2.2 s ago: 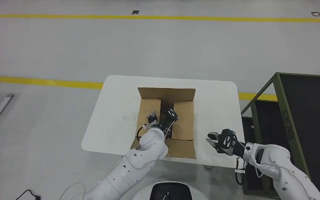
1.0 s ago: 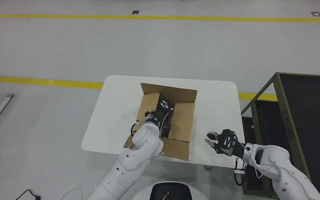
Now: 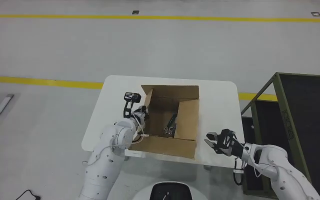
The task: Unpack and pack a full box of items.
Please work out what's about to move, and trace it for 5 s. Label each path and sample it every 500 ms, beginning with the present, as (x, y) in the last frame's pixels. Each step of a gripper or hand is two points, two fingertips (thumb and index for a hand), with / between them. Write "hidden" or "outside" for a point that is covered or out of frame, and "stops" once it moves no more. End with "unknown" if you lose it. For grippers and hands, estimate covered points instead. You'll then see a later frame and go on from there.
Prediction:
brown cardboard box: (169, 122) (171, 122) (173, 122) (175, 121) (175, 121) (174, 122) (174, 122) (175, 122) (176, 122) (173, 121) (170, 119)
clear bottle with blue label: (179, 123) (179, 123) (182, 123) (185, 123) (186, 123) (186, 123) (186, 123) (186, 123) (186, 123) (185, 122) (180, 122)
robot's left gripper: (147, 110)/(147, 110) (148, 108)/(148, 108) (143, 104)/(143, 104) (138, 107)/(138, 107) (135, 111)/(135, 111) (133, 114)/(135, 113) (116, 117)/(139, 112) (113, 118)/(138, 116) (114, 107)/(138, 104) (122, 100)/(144, 99) (140, 100)/(160, 105)
robot's right gripper: (204, 142)/(206, 135) (203, 141)/(206, 134) (202, 142)/(205, 135) (202, 142)/(205, 135) (201, 140)/(204, 133) (203, 139)/(206, 131) (217, 133)/(221, 126) (222, 134)/(227, 128) (216, 134)/(217, 133) (205, 135)/(205, 135) (199, 133)/(199, 133)

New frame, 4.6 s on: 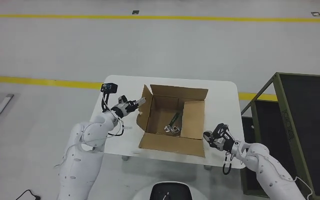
brown cardboard box: (173, 120) (170, 119) (170, 119) (170, 119) (171, 119) (171, 120) (174, 123) (173, 125) stops
robot's left gripper: (125, 99)/(146, 99) (142, 100)/(162, 106) (129, 101)/(153, 105) (123, 103)/(148, 107) (132, 109)/(150, 112) (140, 111)/(140, 111) (141, 117)/(142, 117) (138, 122)/(139, 122) (141, 123)/(141, 123) (140, 120)/(140, 120) (128, 123)/(142, 119)
robot's right gripper: (202, 135)/(202, 135) (201, 132)/(201, 132) (207, 132)/(208, 130) (207, 134)/(208, 132) (207, 135)/(208, 133) (205, 135)/(207, 133) (212, 129)/(213, 128) (215, 128)/(216, 126) (214, 129)/(215, 127) stops

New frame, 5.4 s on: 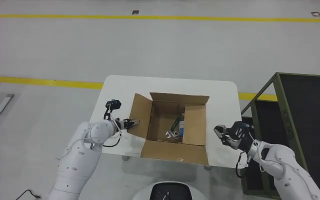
robot's left gripper: (118, 123)/(140, 121) (110, 120)/(135, 122) (116, 103)/(139, 104) (146, 102)/(163, 110) (162, 112)/(177, 122) (162, 112)/(177, 122) (162, 112)/(177, 122) (174, 115)/(189, 124) (184, 127)/(200, 134) (175, 127)/(194, 134) (173, 125)/(192, 132)
robot's right gripper: (213, 130)/(214, 128) (213, 130)/(215, 128) (214, 129)/(215, 126) (218, 129)/(219, 127) (223, 134)/(223, 133) (212, 143)/(212, 143) (201, 138)/(201, 137) (200, 135)/(200, 135) (215, 131)/(215, 131) (219, 133)/(219, 133) (223, 132)/(223, 131)

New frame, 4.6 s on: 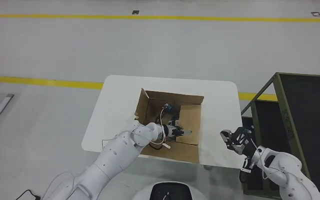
brown cardboard box: (168, 126) (168, 126) (168, 126) (168, 126) (169, 126) (172, 125) (175, 124) (175, 124) (170, 122) stops
green-handled adjustable wrench: hidden hidden hidden hidden hidden hidden (173, 126) (173, 126) (169, 125) (166, 123) (166, 123)
robot's left gripper: (174, 125)/(192, 133) (173, 125)/(192, 132) (170, 126)/(189, 130) (172, 129)/(190, 129) (175, 128)/(192, 128) (180, 124)/(196, 122) (185, 117)/(198, 114) (186, 117)/(198, 114) (187, 117)/(198, 113) (189, 115)/(198, 110) (201, 122)/(211, 118)
robot's right gripper: (219, 133)/(220, 133) (223, 131)/(224, 131) (223, 130)/(223, 130) (224, 133)/(224, 132) (222, 135)/(222, 135) (222, 137)/(222, 137) (224, 140)/(224, 140) (213, 138)/(213, 138) (199, 137)/(199, 137) (205, 133)/(205, 133) (235, 124)/(235, 124)

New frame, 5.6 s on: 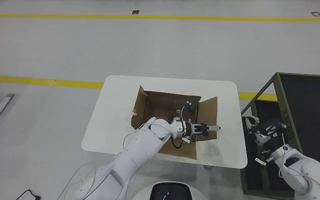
robot's left gripper: (207, 130)/(221, 129) (208, 129)/(219, 126) (193, 117)/(204, 113) (182, 109)/(194, 106) (156, 101)/(166, 97) (143, 96)/(153, 91) (142, 96)/(153, 90) (142, 95)/(155, 90) (142, 95)/(155, 89) (138, 92)/(152, 87) (126, 92)/(143, 88)
robot's right gripper: (245, 118)/(245, 118) (241, 114)/(241, 113) (238, 114)/(238, 114) (232, 112)/(232, 112) (210, 115)/(210, 115) (188, 118)/(188, 118) (192, 122)/(192, 122) (206, 130)/(207, 130) (207, 134)/(207, 133) (207, 123)/(207, 123) (199, 115)/(199, 115)

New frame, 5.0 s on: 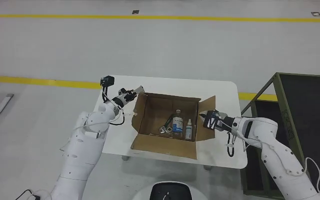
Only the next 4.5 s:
robot's left gripper: (126, 92)/(143, 88) (126, 93)/(144, 89) (126, 93)/(144, 89) (126, 93)/(144, 89) (126, 93)/(144, 89) (126, 93)/(144, 89) (125, 93)/(143, 89) (109, 88)/(136, 88) stops
robot's right gripper: (199, 115)/(199, 115) (199, 111)/(199, 111) (184, 104)/(184, 104) (184, 102)/(184, 102) (191, 90)/(191, 90) (190, 90)/(190, 90) (183, 85)/(183, 85) (202, 87)/(202, 87) (202, 89)/(202, 89) (195, 101)/(195, 101)

